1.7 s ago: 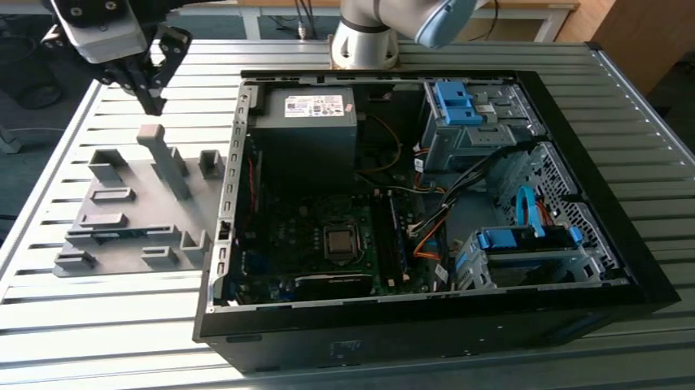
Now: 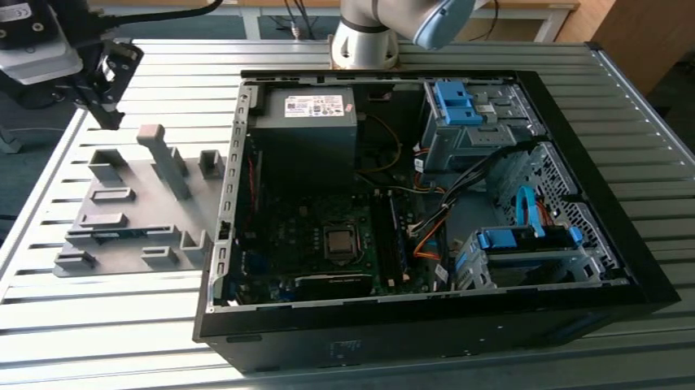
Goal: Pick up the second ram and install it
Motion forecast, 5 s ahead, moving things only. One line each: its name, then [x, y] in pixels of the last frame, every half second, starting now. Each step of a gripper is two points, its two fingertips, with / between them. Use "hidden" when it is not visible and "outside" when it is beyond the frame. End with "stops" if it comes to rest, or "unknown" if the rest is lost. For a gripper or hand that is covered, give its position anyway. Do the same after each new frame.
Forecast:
gripper: [123, 138]/[123, 138] [117, 143]/[116, 143] [110, 147]/[110, 147] [103, 151]/[102, 151] [87, 153]/[86, 153] [84, 153]/[83, 153] stops

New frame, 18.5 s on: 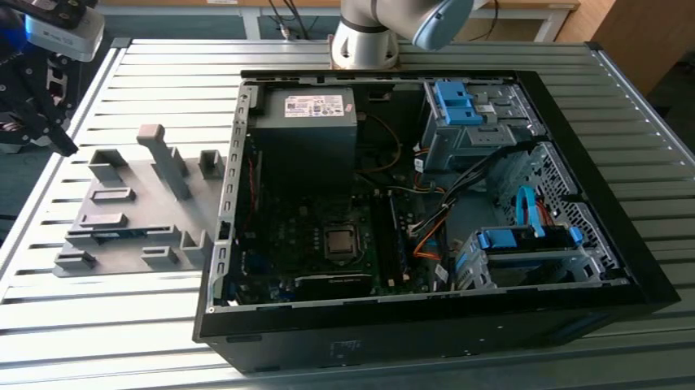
gripper: [78, 163]/[77, 164] [78, 163]/[77, 164] [77, 163]/[77, 164] [77, 164]/[77, 164] [77, 165]/[76, 165] [74, 166]/[74, 166] [74, 167]/[74, 167] [78, 166]/[73, 173] [84, 161]/[69, 181] [87, 161]/[70, 186] [87, 163]/[74, 188]

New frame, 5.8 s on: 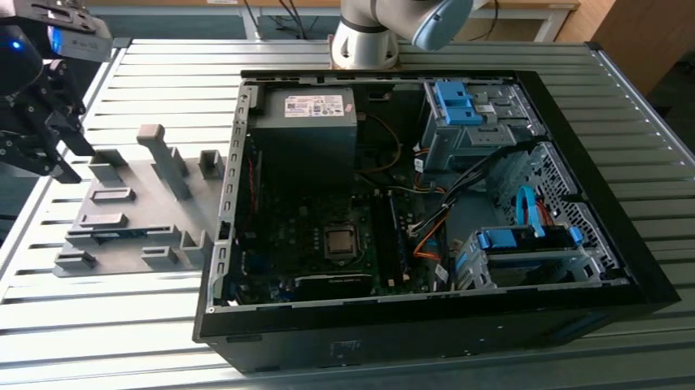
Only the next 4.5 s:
gripper: [93, 167]/[81, 192] [95, 170]/[83, 195] [97, 175]/[86, 200] [98, 181]/[89, 200] [99, 182]/[91, 201] [101, 184]/[92, 204] [102, 185]/[93, 205] [103, 186]/[94, 205] [106, 190]/[97, 209] [109, 194]/[100, 213]

